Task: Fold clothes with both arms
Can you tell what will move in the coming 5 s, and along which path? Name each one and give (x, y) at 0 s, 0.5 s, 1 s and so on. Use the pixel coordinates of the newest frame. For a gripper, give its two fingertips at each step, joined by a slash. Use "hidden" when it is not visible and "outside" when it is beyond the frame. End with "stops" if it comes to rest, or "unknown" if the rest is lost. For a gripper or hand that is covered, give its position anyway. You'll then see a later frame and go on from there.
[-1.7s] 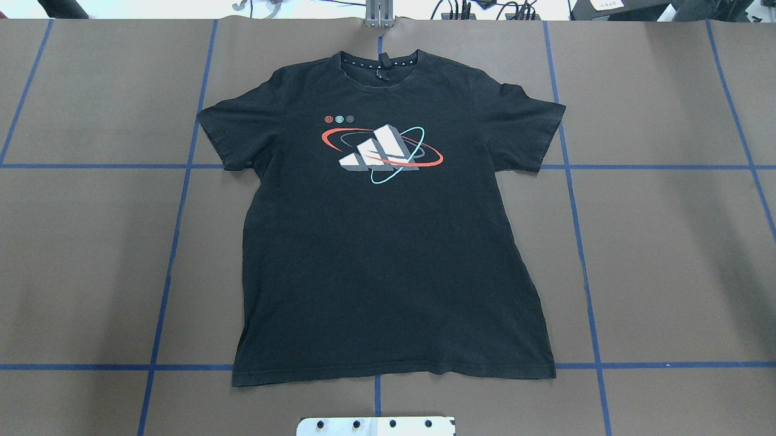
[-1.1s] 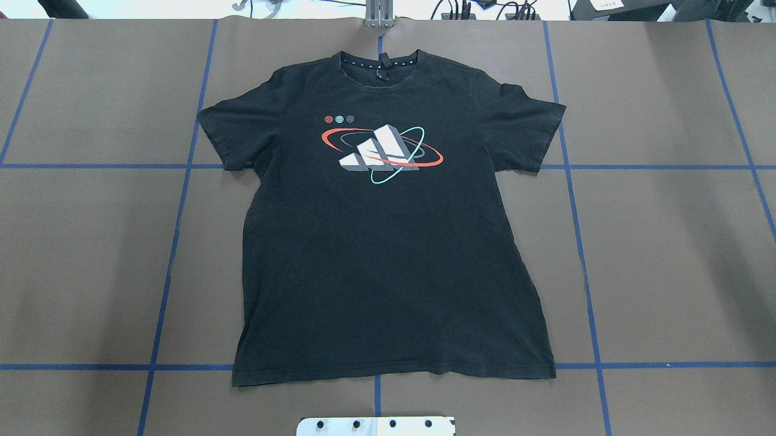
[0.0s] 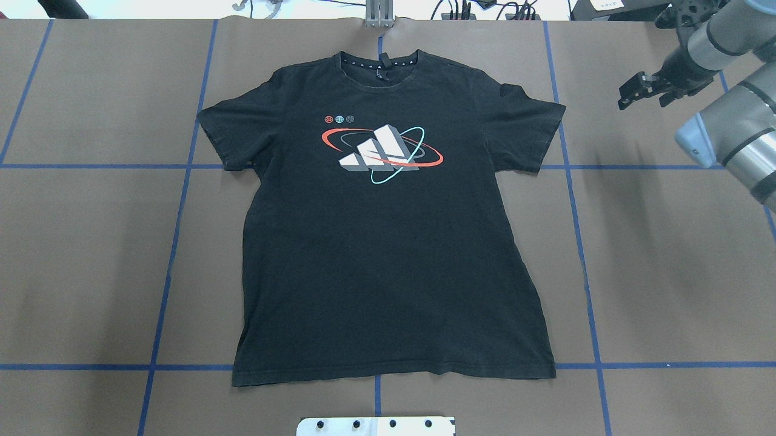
robot's right gripper: (623, 109)/(662, 105) (581, 105)/(613, 104) (557, 104)/(582, 101) (553, 103)/(576, 100) (554, 106)/(574, 104) (559, 108)/(567, 107) (553, 101)/(554, 101) (509, 107)/(509, 107) (456, 117)/(456, 117) (432, 114)/(432, 114) (424, 107)/(424, 107)

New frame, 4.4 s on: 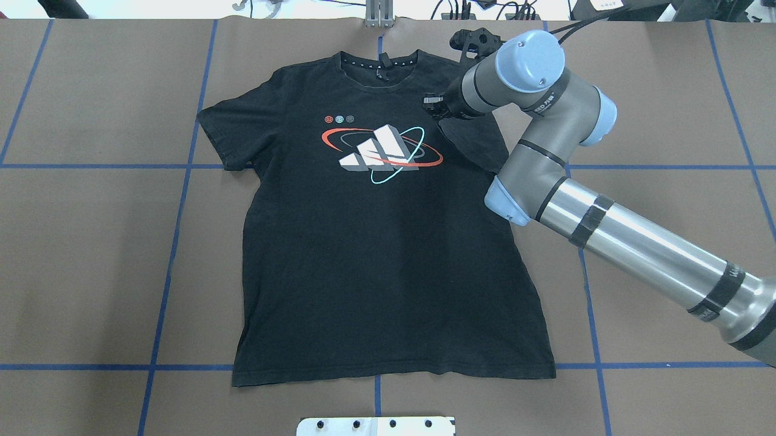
robot's left gripper: outside outside outside outside/(7, 116) (91, 115)/(127, 115) (131, 109)/(166, 107) (164, 106)/(192, 102) (182, 112)/(204, 109) (191, 115)/(209, 113) stops
robot's right gripper: (436, 116)/(436, 116) (424, 108)/(424, 108) (412, 107)/(421, 109) (418, 128)/(456, 138) (468, 169)/(509, 179) (500, 183)/(541, 193) (506, 185)/(547, 195) stops

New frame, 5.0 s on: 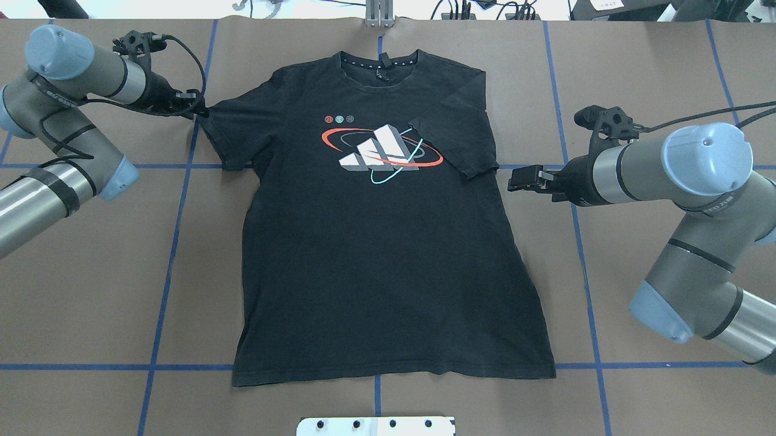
robot's left gripper: (194, 118)/(208, 116) (198, 119)/(208, 118) (208, 115)/(208, 115) (238, 99)/(238, 99) (293, 102)/(293, 102) (322, 110)/(322, 110) (329, 115)/(329, 115) (319, 119)/(336, 109) (293, 132)/(323, 110) (280, 139)/(309, 116) (278, 135)/(308, 112)
robot's right gripper: (511, 186)/(552, 196) (511, 186)/(551, 196) (510, 186)/(551, 196) (509, 186)/(550, 196) (509, 187)/(550, 197) (509, 187)/(550, 197) (509, 187)/(549, 197) (506, 185)/(546, 198) (515, 209)/(553, 232) (529, 301)/(566, 328) (533, 355)/(570, 378)

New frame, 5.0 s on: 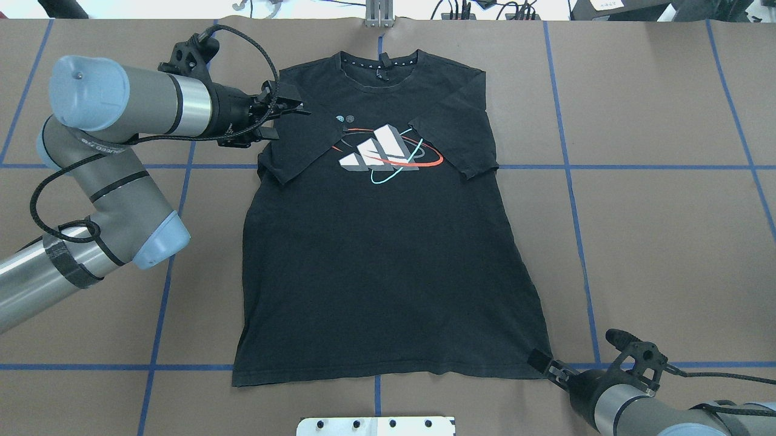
robot's left gripper: (278, 135)/(308, 112) (275, 134)/(304, 111) (272, 136)/(301, 113) (269, 138)/(298, 116) (268, 139)/(297, 117) (270, 145)/(298, 122) (242, 228)/(273, 203) (213, 312)/(246, 286) (210, 375)/(241, 347) (219, 383)/(245, 359) (222, 382)/(244, 362)
robot's right gripper: (533, 355)/(570, 378) (536, 360)/(567, 378) (540, 363)/(561, 375) (541, 366)/(559, 377) (546, 370)/(555, 375) (552, 372)/(552, 373) (553, 382)/(554, 383) (555, 388)/(555, 389) stops

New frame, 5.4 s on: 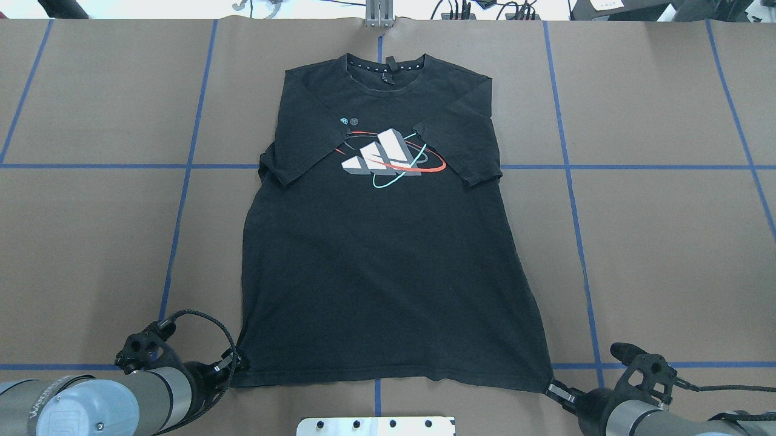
black printed T-shirt: (389, 231) (389, 231) (388, 232) (387, 233) (386, 240) (386, 256) (385, 251) (384, 246) (381, 214) (380, 191) (378, 179)
robot's left gripper: (225, 383)/(246, 363) (227, 391)/(247, 373) (229, 391)/(244, 378) (239, 385)/(239, 385) (237, 397)/(238, 397) (236, 424)/(236, 424) (220, 402)/(220, 402) (209, 337)/(209, 337) (210, 248)/(210, 248) (213, 174)/(213, 174) (211, 137)/(211, 137)
robot's right gripper: (552, 390)/(553, 391) (552, 390)/(553, 391) (551, 390)/(552, 391) (551, 390)/(552, 391) (550, 395)/(551, 395) (557, 421)/(558, 421) (563, 400)/(564, 401) (579, 348)/(579, 349) (568, 291)/(568, 291) (565, 229)/(566, 230) (571, 182)/(572, 182)

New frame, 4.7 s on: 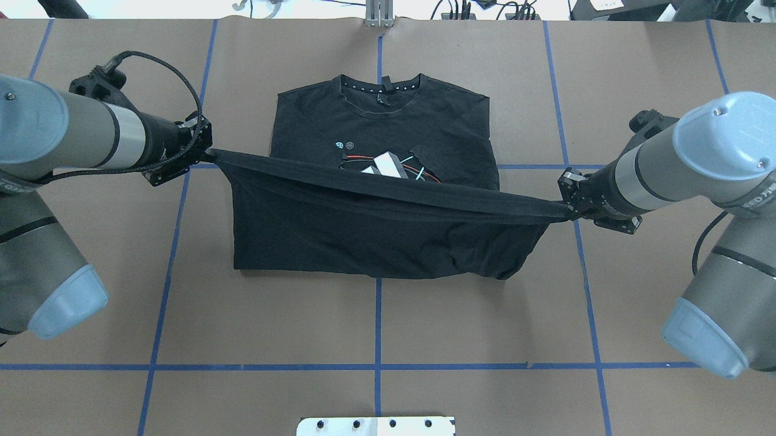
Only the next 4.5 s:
black printed T-shirt: (381, 185) (376, 174) (370, 165) (368, 162) (364, 160) (355, 155) (351, 153) stops
robot's left gripper: (212, 157)/(212, 156) (214, 122)/(214, 122) (217, 100)/(217, 100) (227, 97)/(227, 97) (221, 101)/(222, 101) (214, 103)/(214, 103) (210, 104)/(210, 103) (208, 103)/(208, 103) (197, 96)/(202, 89) (197, 84)/(206, 69)
robot's right gripper: (571, 212)/(572, 212) (564, 160)/(565, 161) (551, 124)/(552, 124) (535, 114)/(536, 115) (516, 102)/(516, 103) (502, 93)/(503, 94) (497, 96)/(498, 96) (491, 94)/(493, 95) (474, 85)/(492, 95) (473, 124)/(495, 138)

